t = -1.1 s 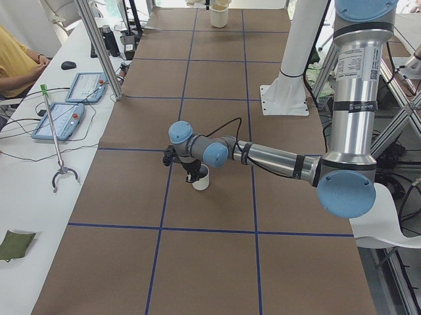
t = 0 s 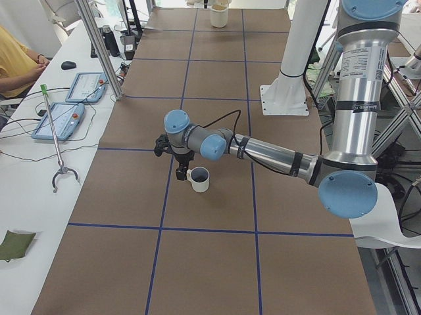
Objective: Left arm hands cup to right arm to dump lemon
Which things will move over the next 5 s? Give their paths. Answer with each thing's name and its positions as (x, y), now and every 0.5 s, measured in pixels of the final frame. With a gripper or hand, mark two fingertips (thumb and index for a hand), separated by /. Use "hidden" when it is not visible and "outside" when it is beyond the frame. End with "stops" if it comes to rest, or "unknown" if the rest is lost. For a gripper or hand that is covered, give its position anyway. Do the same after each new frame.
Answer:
robot's left gripper: (183, 179)/(189, 162) (173, 196)/(180, 176) (172, 206)/(178, 185) (172, 203)/(178, 182) (176, 206)/(182, 185) (180, 210)/(186, 188) (180, 206)/(186, 185) (181, 204)/(187, 183) (182, 205)/(187, 184) (179, 205)/(185, 184) (181, 201)/(187, 180)

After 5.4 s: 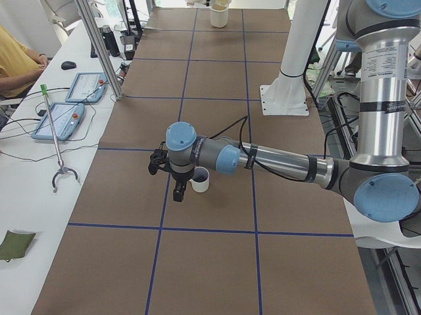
human hand on the left: (43, 68)/(47, 69) (44, 67)/(47, 69) (44, 67)/(47, 68) (44, 68)/(47, 69) (43, 68)/(47, 70) (43, 68)/(47, 70) (43, 71)/(45, 74) (43, 75)/(43, 80) (43, 78)/(41, 86) (47, 82)/(43, 91) (50, 85)/(44, 94)

